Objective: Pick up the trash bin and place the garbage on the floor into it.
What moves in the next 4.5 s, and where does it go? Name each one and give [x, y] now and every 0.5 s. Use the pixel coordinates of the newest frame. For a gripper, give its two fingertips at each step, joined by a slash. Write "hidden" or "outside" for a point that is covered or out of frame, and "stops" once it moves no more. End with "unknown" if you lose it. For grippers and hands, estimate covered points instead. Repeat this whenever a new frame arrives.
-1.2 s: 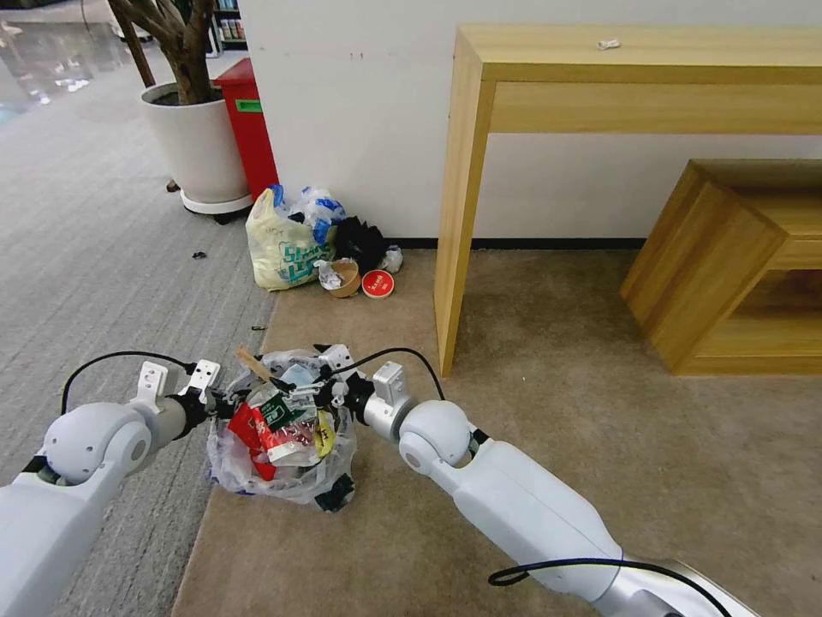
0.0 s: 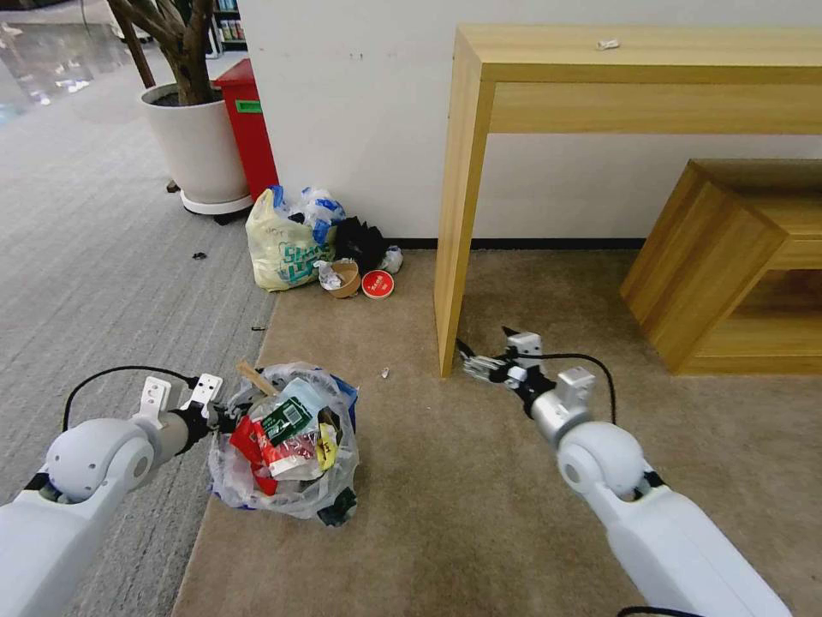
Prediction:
trash bin with plastic liner: [284, 441] [280, 452] [277, 456] [280, 449] stops
robot's left gripper: [249, 408]/[250, 408] [246, 419]/[246, 419] [245, 428]/[245, 428] [239, 428]/[249, 431] [223, 423]/[255, 432] [209, 414]/[252, 422] [199, 400]/[242, 406] [157, 353]/[210, 347] [102, 372]/[168, 357] [133, 398]/[200, 387]
robot's right gripper: [510, 329]/[463, 341] [524, 332]/[476, 341] [512, 336]/[465, 345] [506, 343]/[460, 350] [502, 346]/[456, 354] [499, 350]/[453, 358] [503, 348]/[456, 355] [537, 344]/[487, 347] [595, 357]/[535, 354] [640, 402]/[567, 404]

